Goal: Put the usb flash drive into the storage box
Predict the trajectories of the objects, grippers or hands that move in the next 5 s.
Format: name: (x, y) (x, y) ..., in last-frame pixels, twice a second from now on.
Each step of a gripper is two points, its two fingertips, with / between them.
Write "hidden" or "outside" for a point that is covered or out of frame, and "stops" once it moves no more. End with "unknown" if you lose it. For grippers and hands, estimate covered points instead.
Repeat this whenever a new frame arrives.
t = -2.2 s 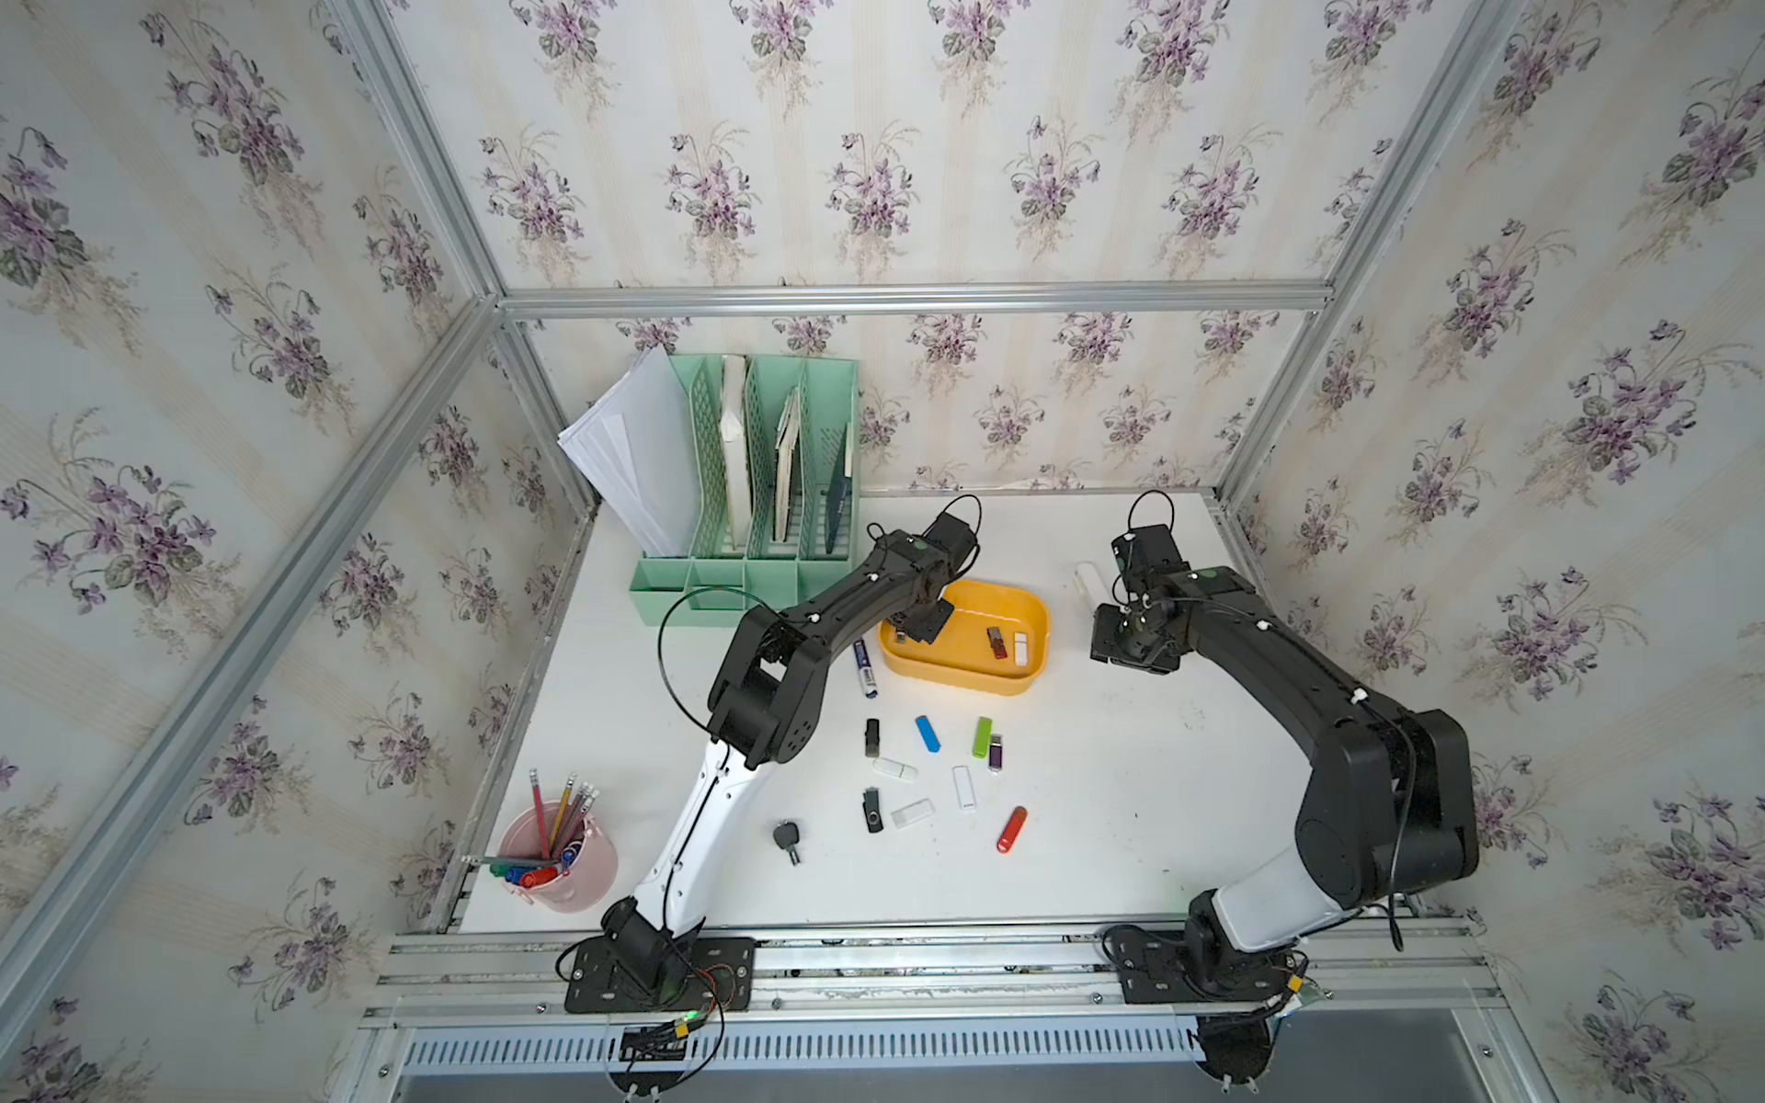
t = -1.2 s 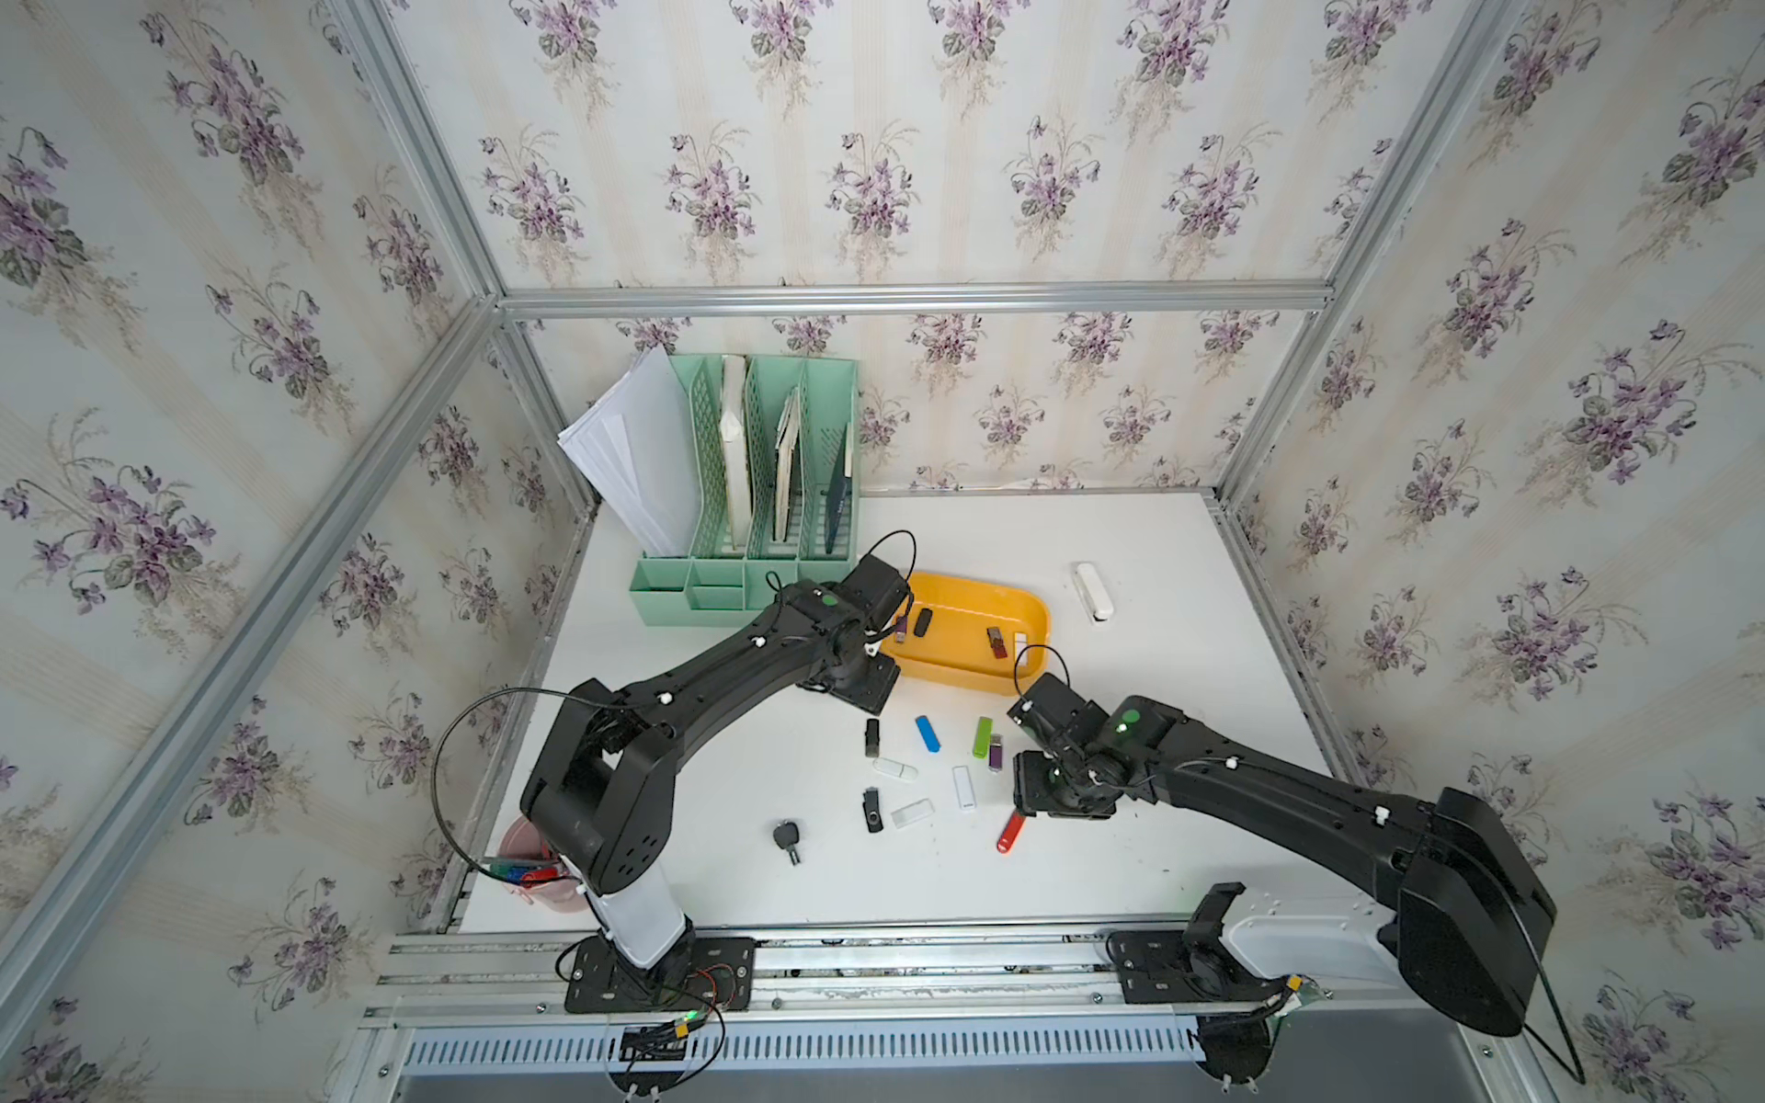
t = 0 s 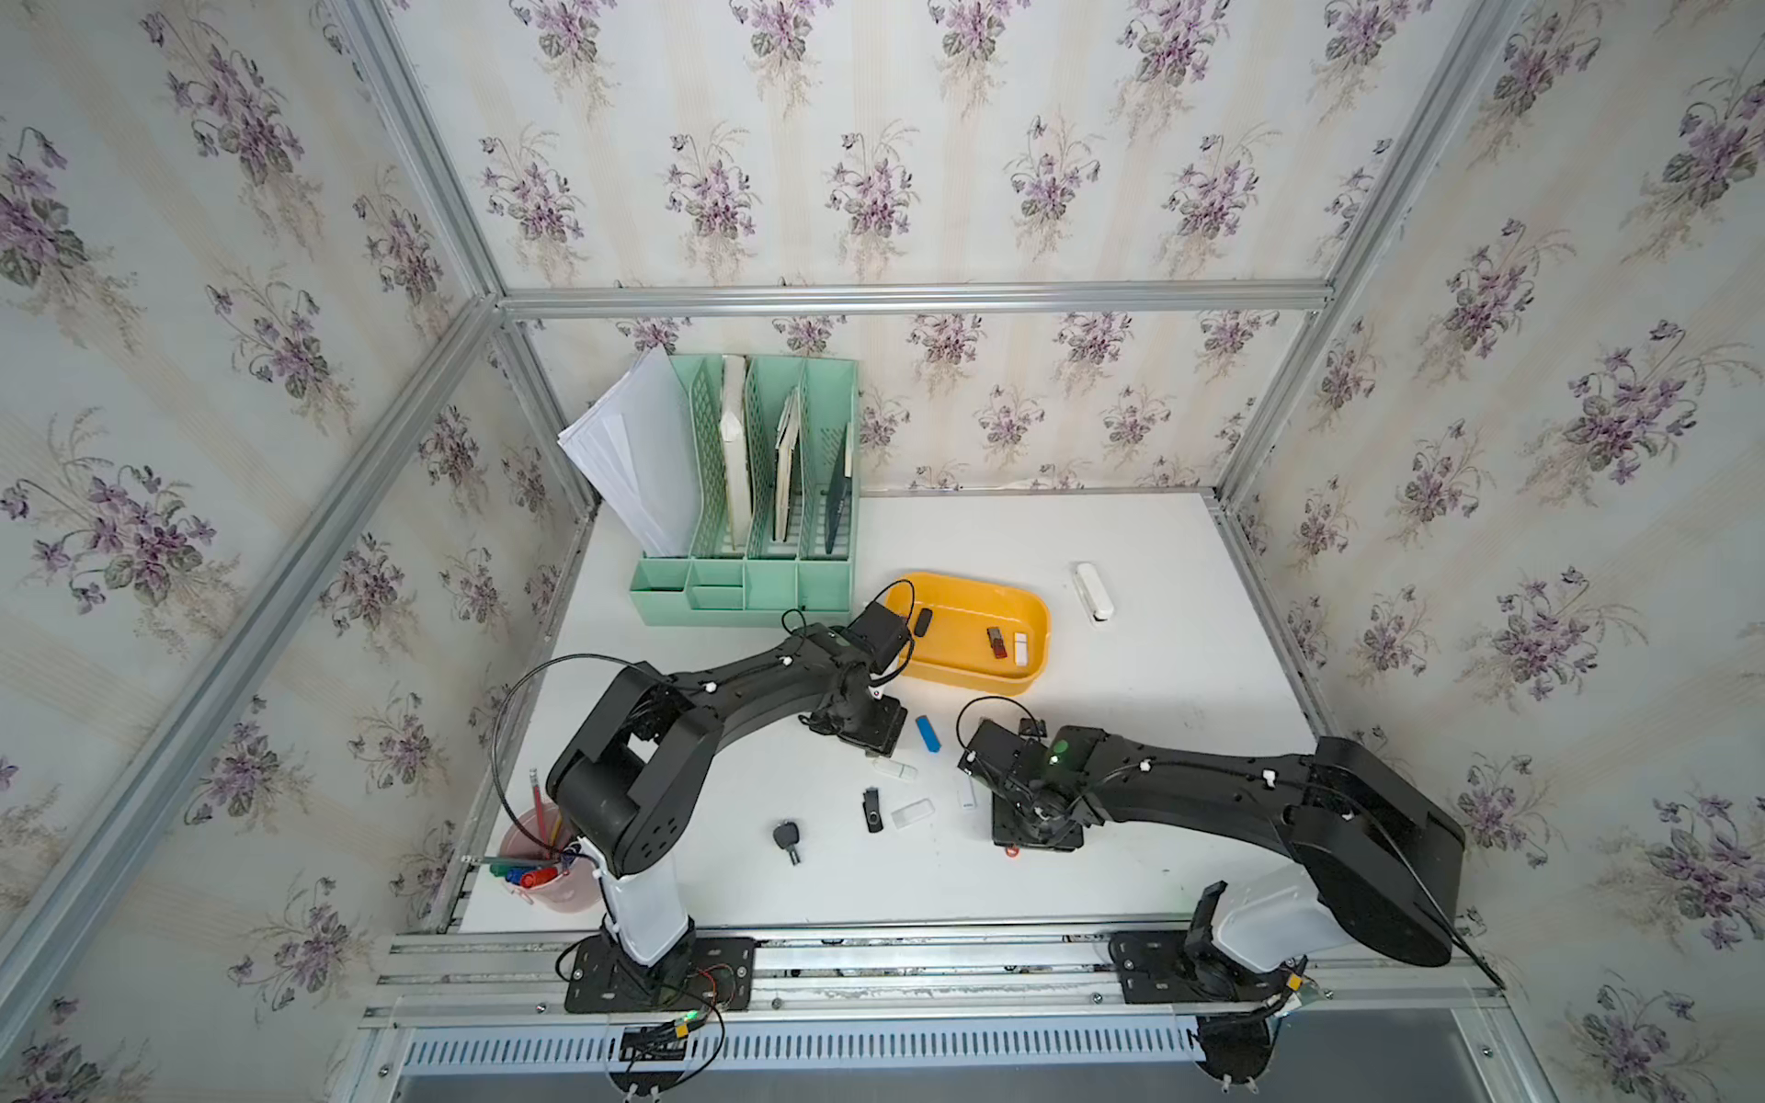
red usb flash drive: (1015, 830) (1023, 833) (1023, 833) (1023, 833) (1023, 833) hidden (1001, 636) (981, 630) stops
robot's left gripper: (846, 730)/(891, 745) (837, 732)/(886, 746) (849, 729)/(878, 736) (853, 730)/(872, 734) (855, 730)/(871, 734) (852, 733)/(868, 736) (848, 736)/(864, 739) (846, 738)/(862, 741) (846, 738)/(862, 741) (844, 737)/(861, 740) (826, 740)/(843, 744)
robot's right gripper: (1005, 830)/(1041, 834) (1013, 832)/(1040, 835) (1017, 833)/(1032, 834) (1017, 832)/(1031, 833) (1016, 825)/(1030, 827) (1007, 691)/(1021, 693) (983, 624)/(996, 624) (967, 626)/(978, 626) (971, 637)/(981, 637) (977, 636)/(989, 636) (970, 599)/(1000, 599)

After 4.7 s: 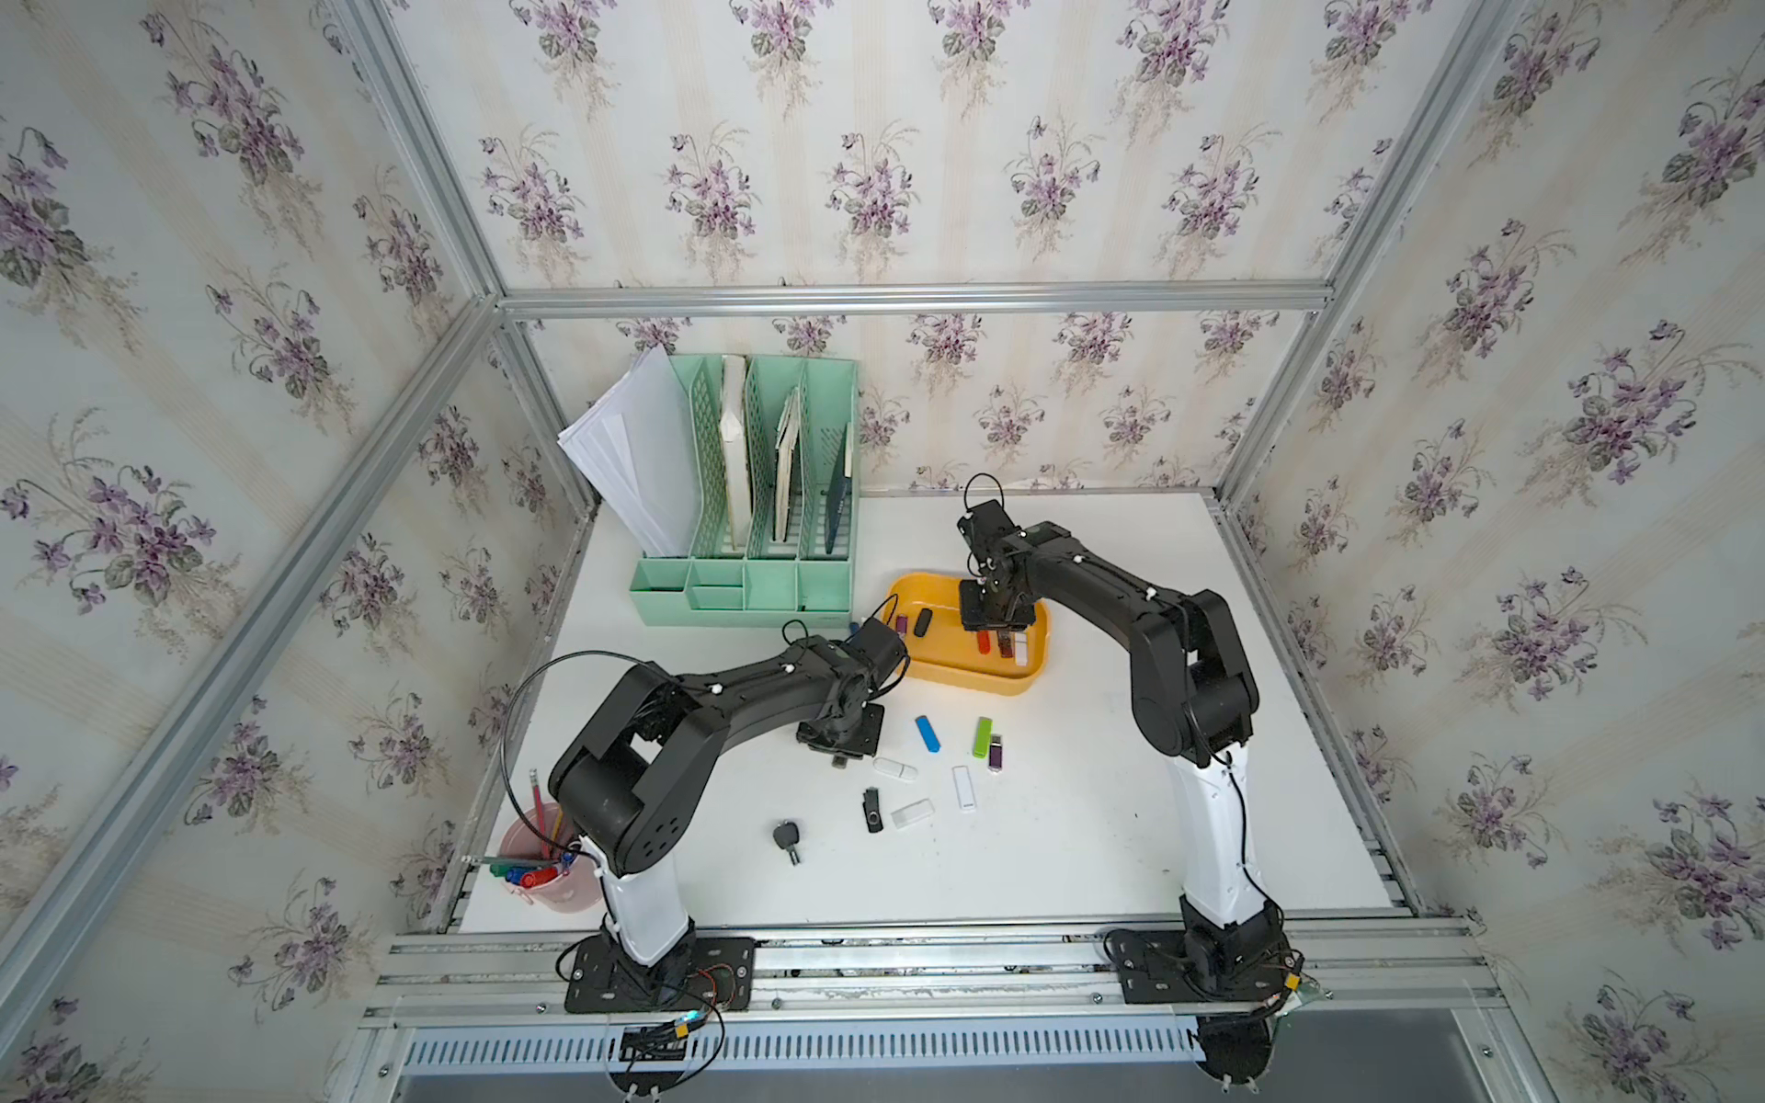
black usb flash drive: (841, 747) (838, 714) hidden (946, 642) stops
robot's left gripper: (837, 745)/(853, 748) (833, 706)/(851, 710) (883, 639)/(901, 644) (934, 614)/(950, 619) (914, 613)/(944, 620) (837, 692)/(882, 703) (810, 730)/(857, 740) (813, 735)/(859, 745) (836, 752)/(881, 766) (857, 761)/(899, 783) (863, 765)/(901, 793)
robot's right gripper: (970, 624)/(996, 624) (987, 588)/(1018, 590) (1061, 625)/(1094, 632) (1097, 667)/(1132, 678) (1079, 692)/(1117, 702) (984, 747)/(1020, 748) (985, 757)/(1013, 757) (990, 756)/(1007, 756) (996, 760)/(1008, 760) (1015, 756)/(1028, 757) (1039, 732)/(1052, 734)

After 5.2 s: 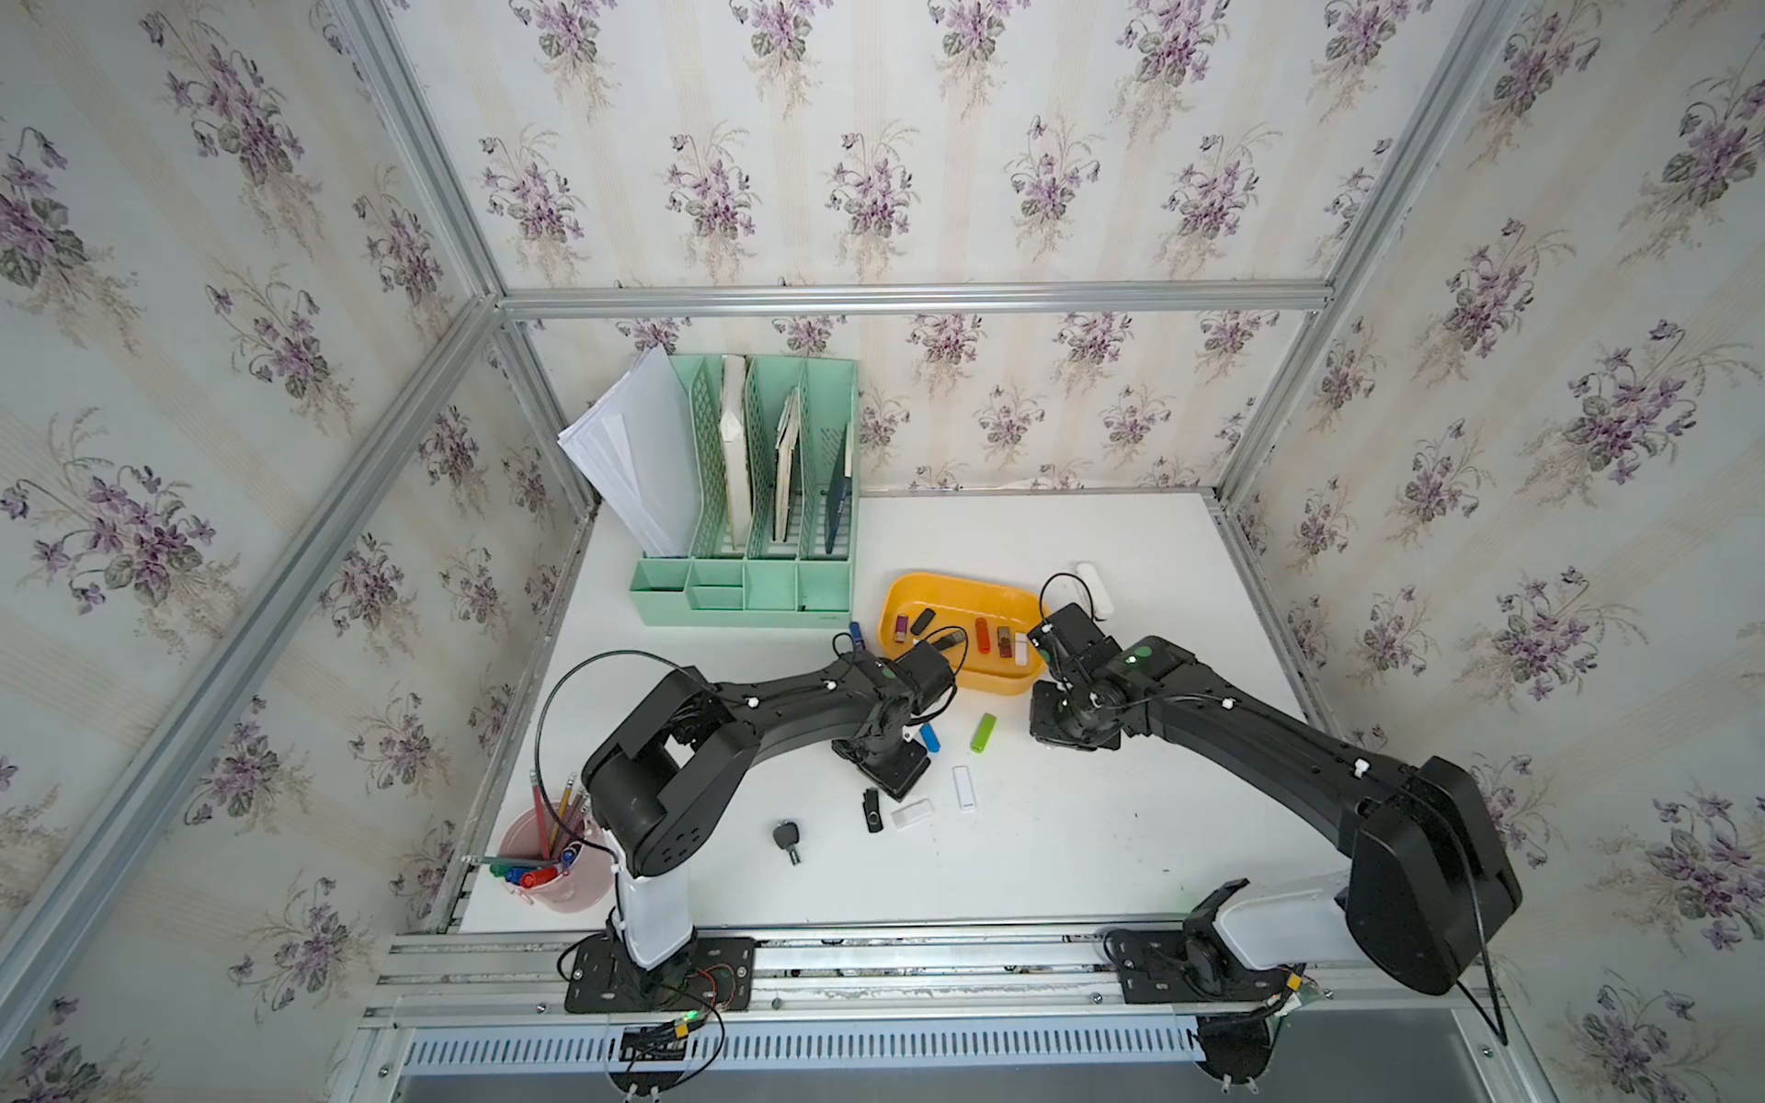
robot's left gripper: (865, 758)/(903, 788) (880, 754)/(910, 777) (885, 760)/(902, 772) (881, 761)/(895, 770) (880, 763)/(893, 771) (879, 763)/(892, 770) (879, 763)/(892, 770) (879, 764)/(892, 771) (879, 764)/(892, 771) (880, 762)/(892, 768) (855, 763)/(867, 771)
robot's right gripper: (1044, 728)/(1057, 731) (1051, 726)/(1063, 728) (1049, 689)/(1062, 692) (1005, 637)/(1017, 640) (972, 626)/(983, 628) (963, 632)/(973, 634) (970, 633)/(981, 634) (970, 623)/(996, 626) (988, 668)/(1019, 670) (990, 669)/(1024, 671) (1007, 674)/(1042, 678)

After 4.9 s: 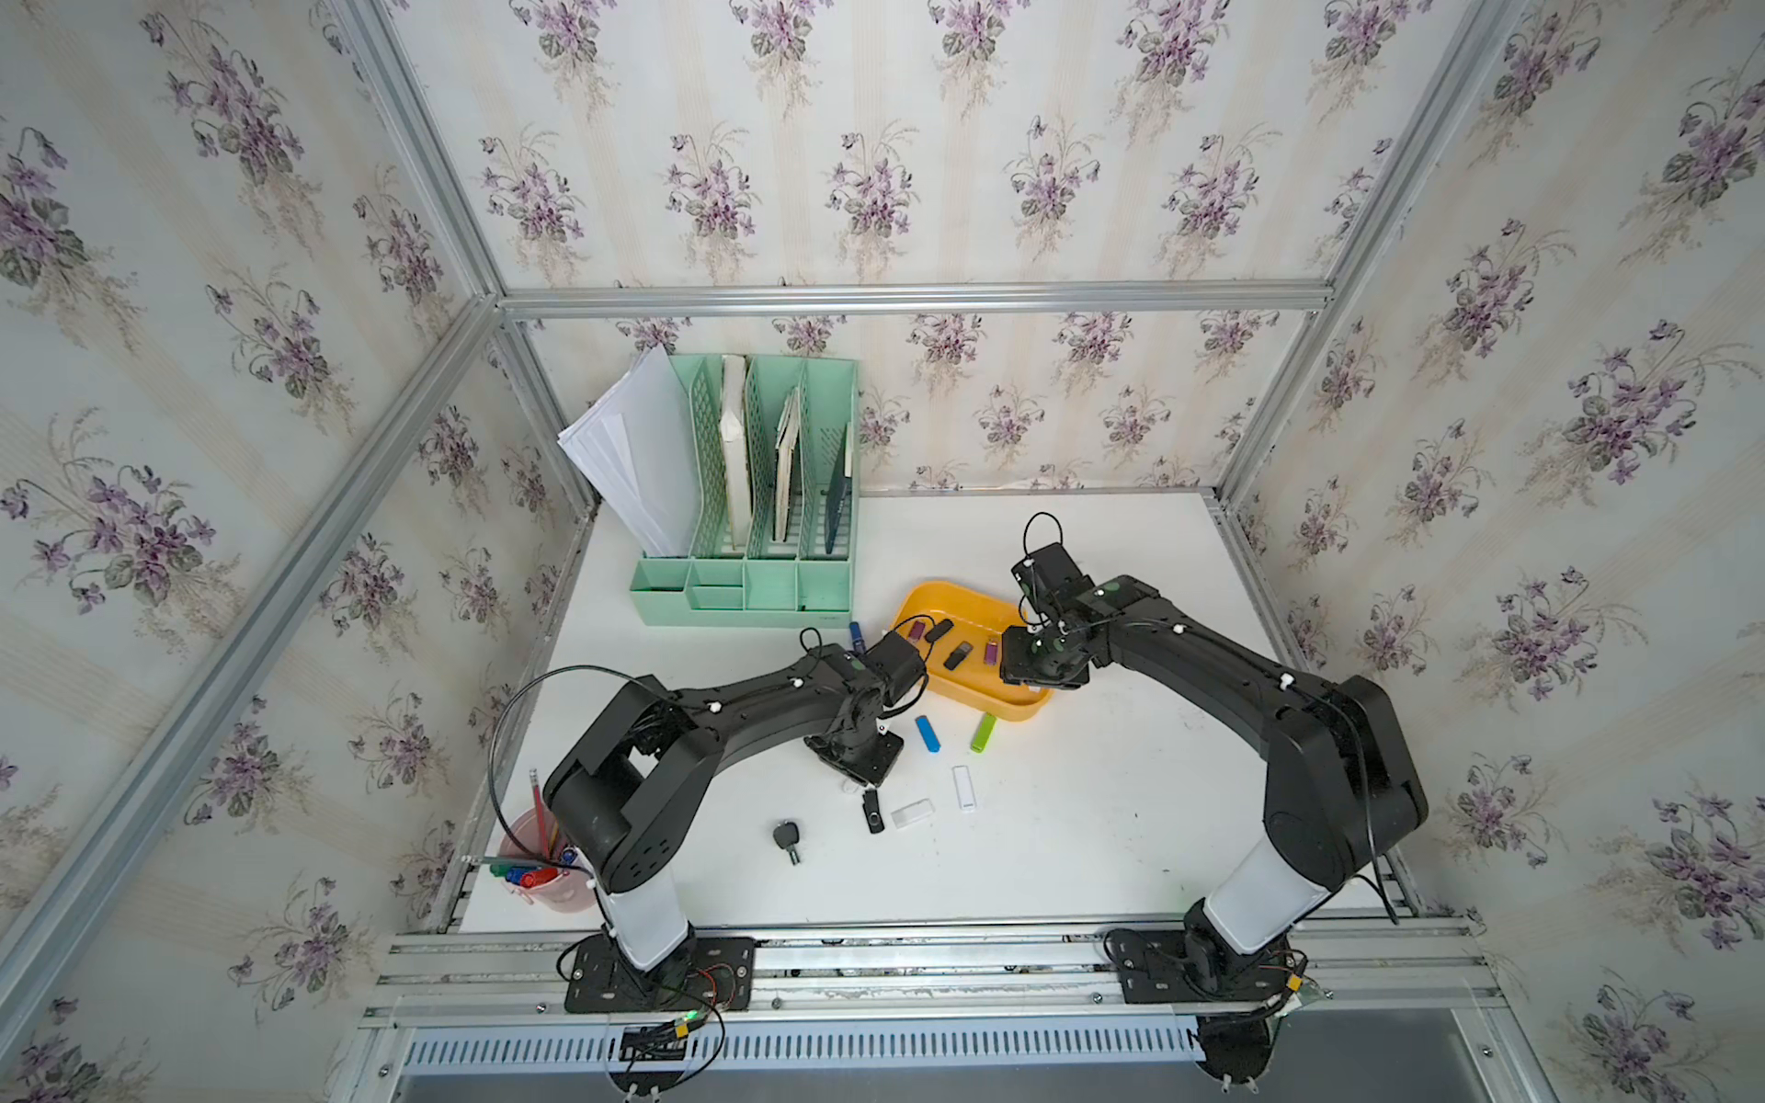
white usb flash drive: (962, 786) (962, 786) (962, 786) (962, 786) (962, 786) (962, 786) (962, 786) hidden hidden (996, 665) (974, 651)
robot's left gripper: (856, 767)/(869, 775) (880, 699)/(893, 707) (931, 632)/(944, 640) (945, 633)/(958, 642) (928, 616)/(951, 630) (829, 713)/(874, 734) (787, 758)/(840, 775) (779, 768)/(832, 785) (783, 771)/(836, 788) (802, 768)/(853, 789) (841, 759)/(887, 787)
robot's right gripper: (1002, 673)/(1037, 676) (1038, 669)/(1074, 676) (1070, 683)/(1107, 694) (1086, 697)/(1124, 709) (1072, 715)/(1109, 726) (974, 788)/(1011, 784) (957, 785)/(987, 781) (962, 788)/(975, 785) (954, 768)/(966, 766) (988, 665)/(1000, 665) (967, 644)/(978, 644)

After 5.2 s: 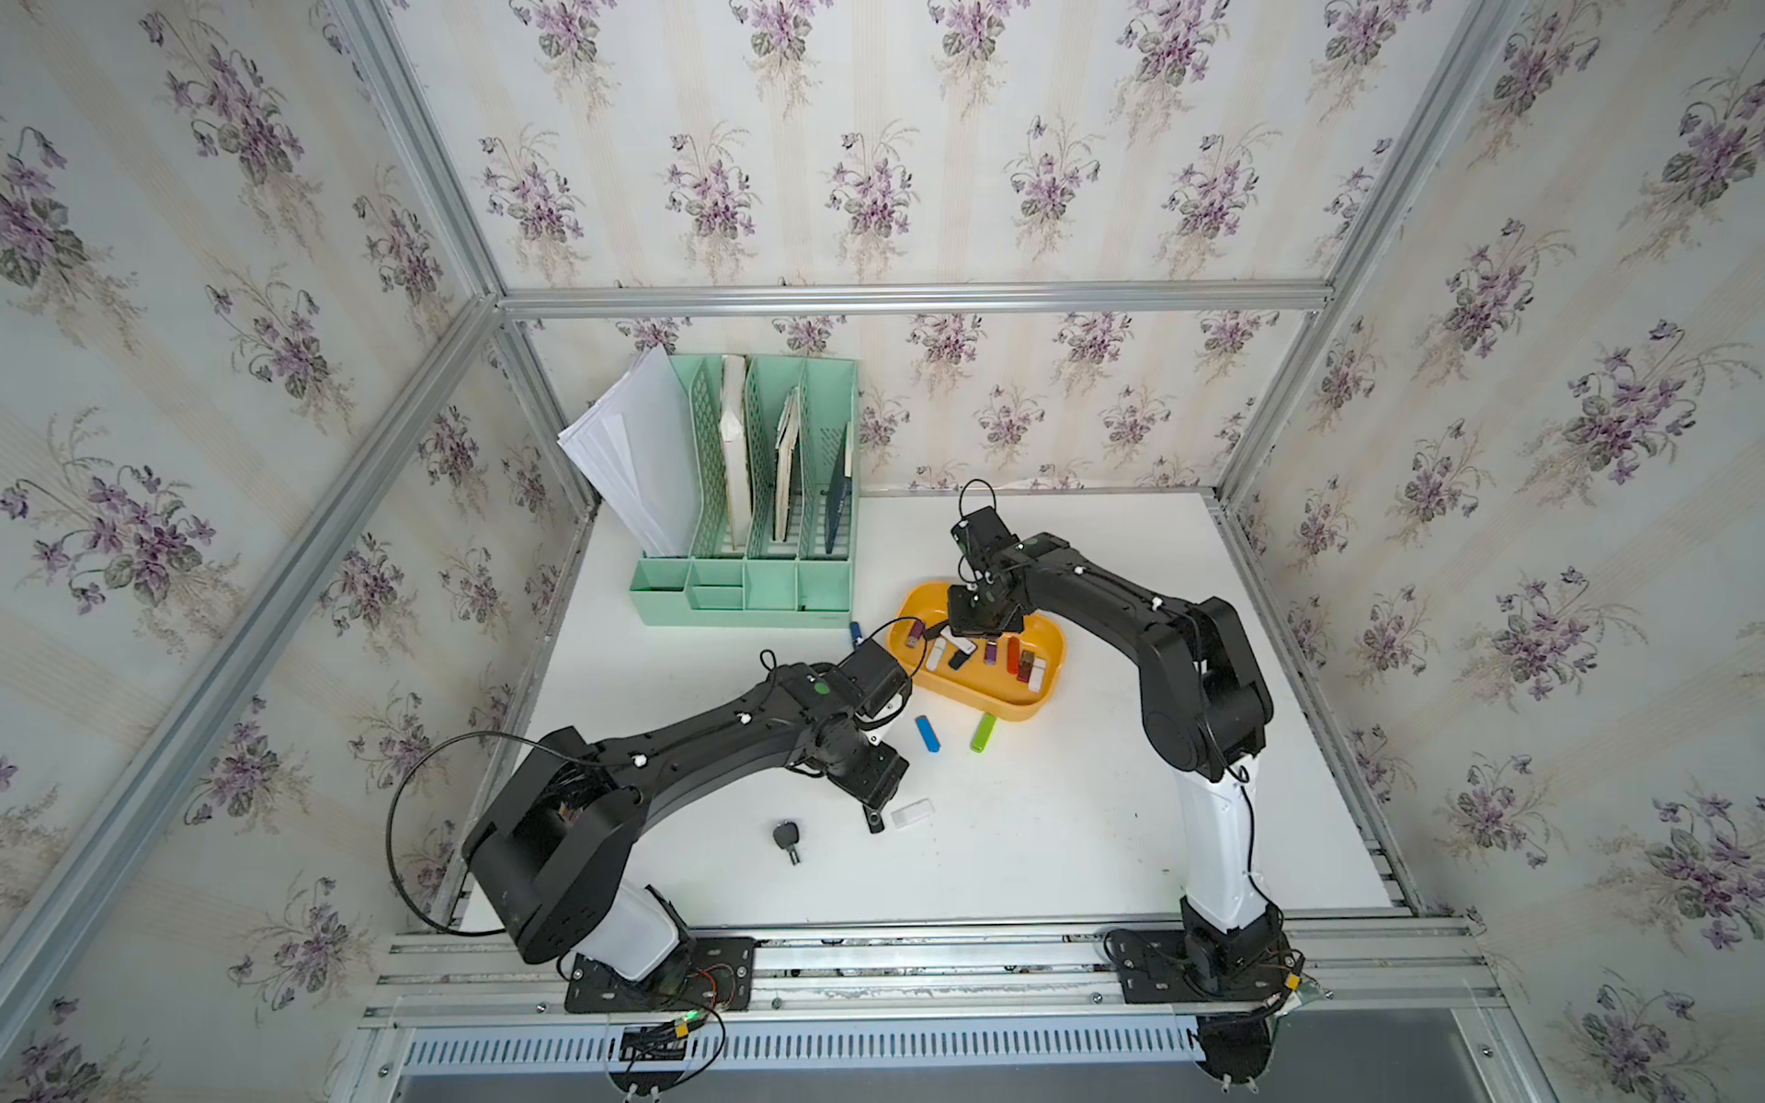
orange storage box: (976, 651) (976, 651) (978, 651) (983, 651) (1003, 659) (1026, 670) stops
red usb flash drive: (1012, 654) (1012, 654) (1012, 656) hidden hidden (1049, 708) stops
black usb flash drive: (960, 656) (960, 656) (960, 656) (960, 656) (960, 656) hidden hidden (1012, 666) stops
purple usb flash drive: (990, 654) (990, 654) (990, 654) (991, 654) (993, 654) hidden (1040, 681) stops
white usb flash drive: (935, 654) (935, 654) (935, 654) hidden hidden hidden (993, 648) stops
brown usb flash drive: (1026, 665) (1026, 665) (1026, 665) hidden hidden (1051, 719) stops
small white usb flash drive: (1037, 676) (1037, 676) (1037, 676) hidden hidden (1059, 728) stops
dark grey usb flash drive: (938, 629) (938, 629) (938, 629) hidden hidden hidden hidden hidden hidden hidden (1020, 631)
small purple usb flash drive: (916, 631) (916, 631) (916, 631) hidden hidden hidden (1001, 623) hidden (1001, 623) stops
robot's left gripper: (846, 764)/(892, 793) (855, 767)/(900, 797) (860, 753)/(905, 783) (877, 688)/(924, 711) (893, 650)/(938, 673) (904, 639)/(949, 661) (850, 694)/(897, 716) (839, 709)/(887, 730) (839, 709)/(887, 730) (842, 725)/(892, 746) (857, 727)/(917, 738)
robot's right gripper: (963, 630)/(967, 630) (963, 617)/(967, 617) (985, 632)/(991, 632) (1015, 668)/(1021, 668) (1000, 711)/(1006, 712) (1003, 689)/(1010, 689) (1004, 648)/(1010, 648) (1007, 651)/(1009, 651) (1026, 662)/(1028, 662) (1028, 647)/(1030, 647) (1039, 664)/(1046, 665)

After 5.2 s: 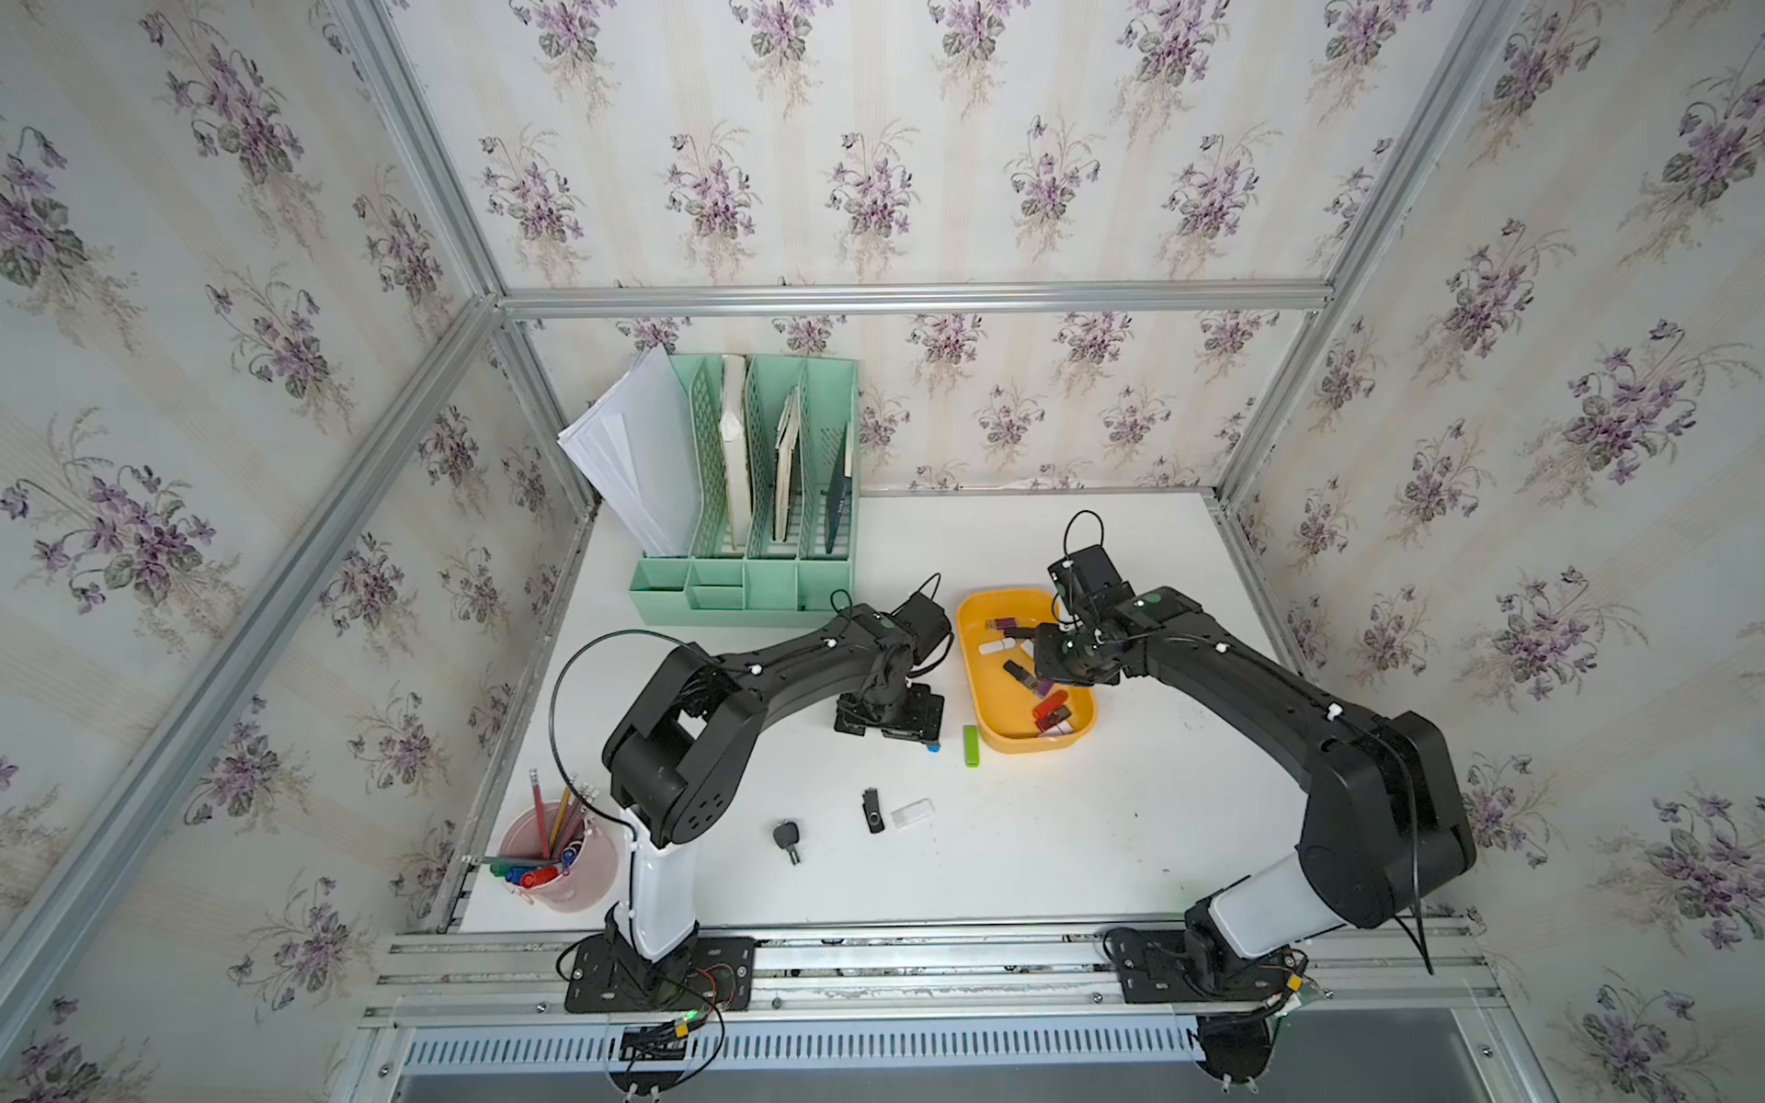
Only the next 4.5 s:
blue usb flash drive: (927, 733) (927, 733) (927, 733) (912, 733) (906, 733) (897, 732) (885, 731) (872, 728) hidden hidden
robot's left gripper: (865, 731)/(927, 739) (875, 726)/(941, 731) (884, 728)/(939, 736) (889, 731)/(923, 737) (896, 733)/(916, 737) (889, 737)/(905, 738) (871, 736)/(889, 738) (857, 736)/(877, 739) stops
robot's right gripper: (1045, 666)/(1052, 668) (1052, 674)/(1060, 675) (1059, 678)/(1066, 679) (1062, 694)/(1069, 695) (1023, 736)/(1040, 737) (966, 796)/(1004, 795) (918, 808)/(961, 810) (913, 815)/(958, 822) (898, 804)/(943, 808) (900, 807)/(945, 808)

